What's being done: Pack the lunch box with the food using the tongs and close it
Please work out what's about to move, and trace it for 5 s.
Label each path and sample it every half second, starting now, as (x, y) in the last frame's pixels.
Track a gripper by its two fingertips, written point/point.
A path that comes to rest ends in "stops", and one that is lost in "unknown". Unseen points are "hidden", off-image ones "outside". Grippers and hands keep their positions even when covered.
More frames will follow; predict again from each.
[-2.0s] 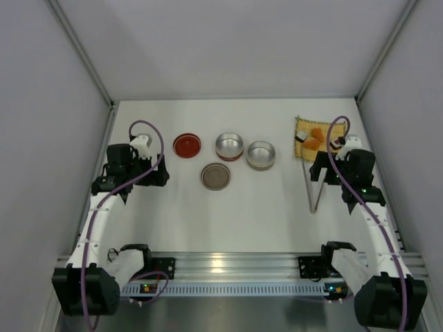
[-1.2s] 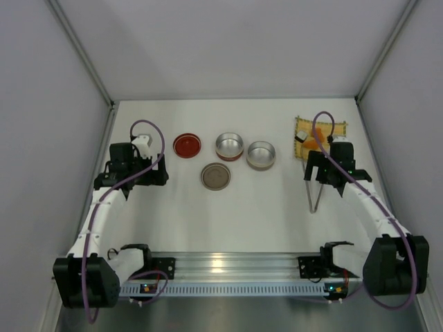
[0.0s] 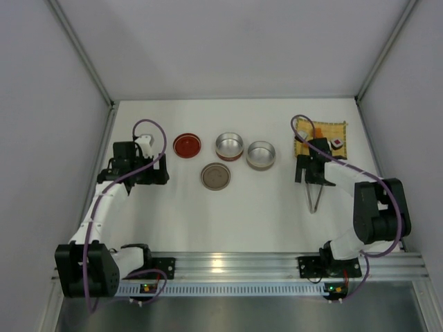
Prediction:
metal tongs: (314, 177) (313, 175) (318, 171) (329, 161) (338, 154) (352, 149) (359, 146) stops
robot's right gripper: (301, 181)/(324, 184) (304, 181)/(320, 183) (313, 176)/(319, 177) (326, 165)/(329, 165) (334, 158)/(339, 156) (346, 156)/(355, 153) (353, 153)/(364, 149) (354, 151)/(365, 147) (352, 153)/(364, 148) stops

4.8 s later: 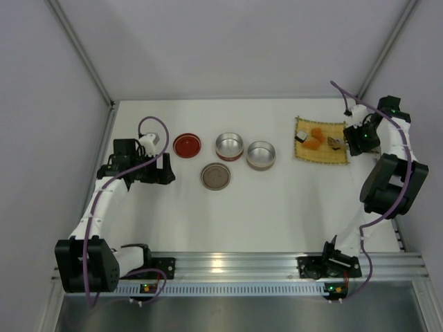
metal tongs: (357, 146) (358, 146) (358, 144) (353, 140) (314, 135) (269, 138) (254, 142) stops
sushi roll with red centre: (336, 144) (337, 143) (337, 142) (330, 134) (288, 128) (244, 135) (231, 142) (231, 143) (233, 145) stops
robot's right gripper: (352, 155)/(363, 149) (353, 154)/(361, 150) (353, 154)/(361, 150) (353, 149)/(360, 144) (308, 140)/(314, 133) (259, 148)/(263, 141) (252, 150)/(256, 143) (253, 150)/(257, 143) stops

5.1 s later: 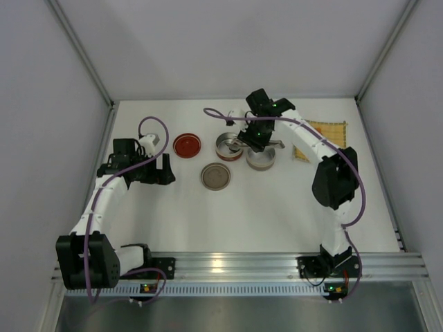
metal tongs: (254, 144) (253, 144) (283, 127) (313, 124) (320, 130) (323, 133) (322, 134) (322, 136) (320, 134) (280, 132) (257, 139)
sushi roll with pale centre: hidden hidden hidden (301, 136) (301, 136) (301, 136) (301, 136) (301, 136) (296, 134) (249, 130) (226, 137)
robot's right gripper: (255, 151)/(259, 144) (255, 153)/(260, 142) (263, 138)/(268, 129) (310, 135)/(319, 130) (318, 139)/(326, 131) (323, 141)/(331, 132) (323, 142)/(330, 133) (323, 144)/(328, 137) (322, 139)/(327, 133) (278, 140)/(282, 132) (256, 148)/(259, 140)

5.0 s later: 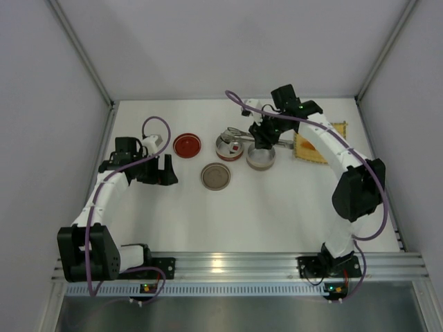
metal tongs: (257, 139) (253, 142) (252, 144) (252, 145) (252, 144) (263, 135) (319, 141) (337, 147) (339, 148) (338, 143) (337, 139)
sushi roll with pale centre: (226, 137) (224, 142) (224, 145) stops
robot's right gripper: (256, 147)/(259, 140) (253, 150)/(256, 143) (252, 152)/(254, 145) (252, 153)/(255, 145) (252, 154)/(255, 145) (261, 140)/(265, 131) (322, 149)/(328, 143) (336, 156)/(341, 149) (336, 157)/(342, 149) (337, 157)/(343, 149) (340, 147)/(345, 139)

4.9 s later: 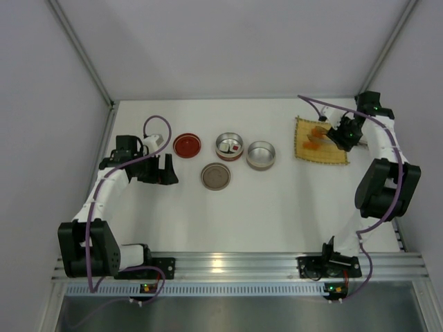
metal tongs: (337, 139) (338, 142) (338, 144) (340, 145) (339, 143) (335, 136) (313, 136) (301, 142) (294, 146) (290, 148) (288, 148)
larger orange fried food piece: (311, 144) (311, 144) (309, 145) (311, 147) (309, 143) (304, 133) (278, 134) (269, 142) (263, 147) (261, 150) (260, 150)
robot's right gripper: (339, 148)/(345, 140) (338, 152)/(342, 143) (340, 153)/(343, 147) (342, 154)/(345, 149) (340, 151)/(343, 146) (337, 144)/(340, 139) (303, 147)/(306, 142) (294, 153)/(297, 149) (293, 152)/(296, 148) (289, 155)/(291, 150) (288, 154)/(291, 149)

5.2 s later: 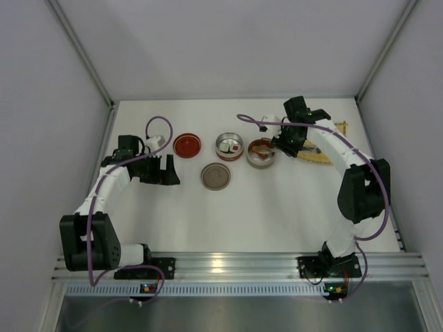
metal tongs: (288, 148) (289, 143) (312, 134) (337, 132) (343, 136) (342, 136) (342, 137) (342, 136) (332, 135) (304, 140) (291, 145)
smaller orange fried food piece: hidden hidden (318, 135) (318, 135) (318, 135) (318, 135) (318, 135) (317, 135) (304, 132) (269, 139) (258, 147)
robot's right gripper: (288, 155)/(292, 147) (288, 154)/(291, 146) (302, 141)/(307, 133) (344, 139)/(352, 133) (341, 147)/(350, 141) (340, 146)/(348, 140) (341, 146)/(346, 142) (341, 145)/(346, 142) (338, 142)/(342, 138) (299, 148)/(301, 142) (291, 155)/(293, 149)

